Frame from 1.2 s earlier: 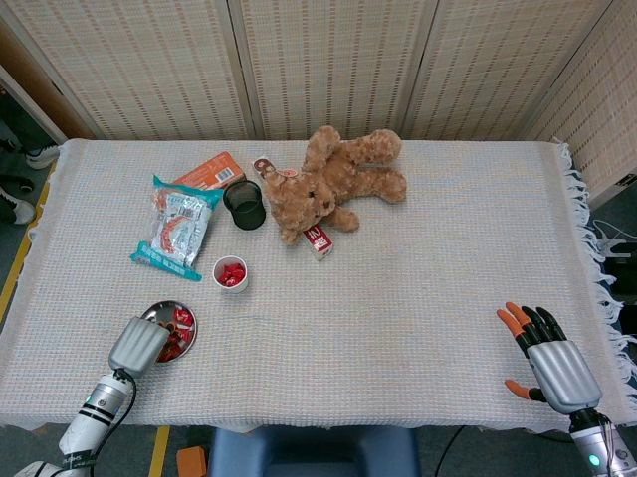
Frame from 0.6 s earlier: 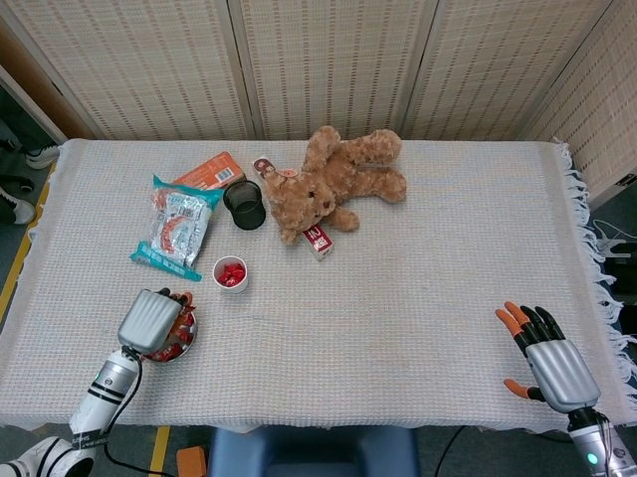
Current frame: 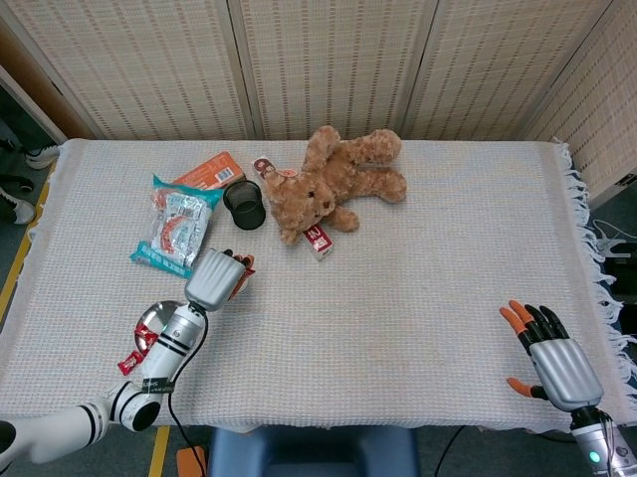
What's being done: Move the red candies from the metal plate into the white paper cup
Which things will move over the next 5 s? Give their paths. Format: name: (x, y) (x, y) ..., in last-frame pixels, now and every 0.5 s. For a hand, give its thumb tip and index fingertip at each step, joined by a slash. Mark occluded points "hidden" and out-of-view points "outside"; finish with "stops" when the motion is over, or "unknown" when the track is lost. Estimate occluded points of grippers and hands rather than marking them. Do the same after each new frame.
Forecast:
red wrapped candy: (246, 273) (239, 265) (233, 266) (233, 266) (233, 266) (233, 266) (233, 266) (233, 266) (233, 266) (233, 266) hidden
left robot hand: (245, 274)/(251, 261) (238, 269)/(247, 250) (224, 282)/(238, 251) (174, 321)/(185, 287) (138, 363)/(146, 327) (131, 372)/(138, 340) (132, 368)/(137, 342) (132, 365)/(136, 344) (137, 358)/(141, 340) (172, 325)/(174, 309) (228, 286)/(232, 270)
right robot hand: (508, 379)/(500, 309) (508, 378)/(501, 307) (507, 379)/(500, 309) (504, 383)/(496, 312) (500, 387)/(490, 316) (499, 388)/(488, 317) (500, 387)/(489, 317) (501, 387)/(490, 317) (501, 386)/(490, 316) (502, 384)/(493, 313) (508, 381)/(500, 310)

